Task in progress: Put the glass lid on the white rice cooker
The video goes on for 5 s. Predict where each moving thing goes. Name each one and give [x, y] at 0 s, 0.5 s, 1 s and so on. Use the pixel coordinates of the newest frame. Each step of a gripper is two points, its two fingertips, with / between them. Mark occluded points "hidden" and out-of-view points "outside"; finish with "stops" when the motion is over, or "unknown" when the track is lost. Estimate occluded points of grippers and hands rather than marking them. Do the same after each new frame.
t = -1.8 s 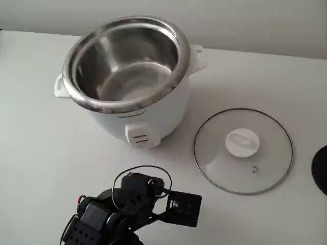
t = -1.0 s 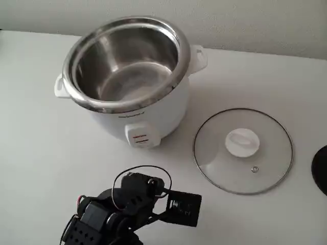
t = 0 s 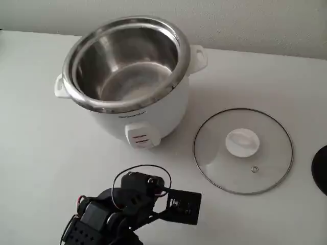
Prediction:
glass lid with white knob: [243, 151] [243, 151] [243, 151] [243, 151] [243, 151] [243, 151] [244, 151] [252, 141] [254, 123] [225, 99] [183, 82]
gripper: [163, 186]/[163, 186] [176, 170]/[177, 164] [196, 157]/[198, 147] [223, 143]/[226, 133] [240, 137]/[245, 125] [249, 132]/[253, 121] [253, 129]/[253, 128] [269, 113]/[269, 113] [266, 82]/[266, 82] [227, 50]/[227, 50] [160, 29]/[160, 29]

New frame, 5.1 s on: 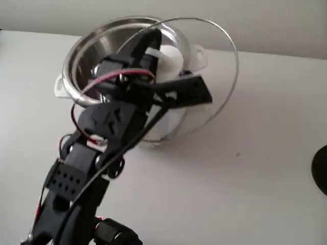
glass lid with white knob: [174, 79] [157, 73] [140, 66] [123, 60] [128, 56] [130, 55] [130, 55] [124, 55] [124, 57] [124, 59] [125, 61]
gripper: [156, 24]/[156, 24] outside [115, 2]/[115, 2] [121, 9]/[121, 9] [125, 9]/[125, 9] [126, 9]/[126, 9] [125, 9]/[125, 9] [117, 12]/[117, 12] [118, 14]/[118, 14] [116, 19]/[116, 18] [115, 37]/[111, 18]

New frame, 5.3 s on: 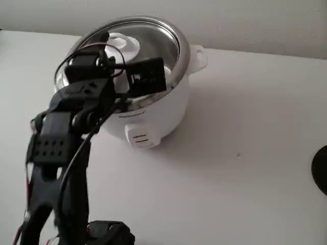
gripper: [114, 53]/[110, 33] [148, 101]/[147, 95] [159, 163]/[159, 163] [153, 179]/[153, 179] [165, 184]/[165, 184] [163, 183]/[163, 183] [147, 176]/[147, 176] stops

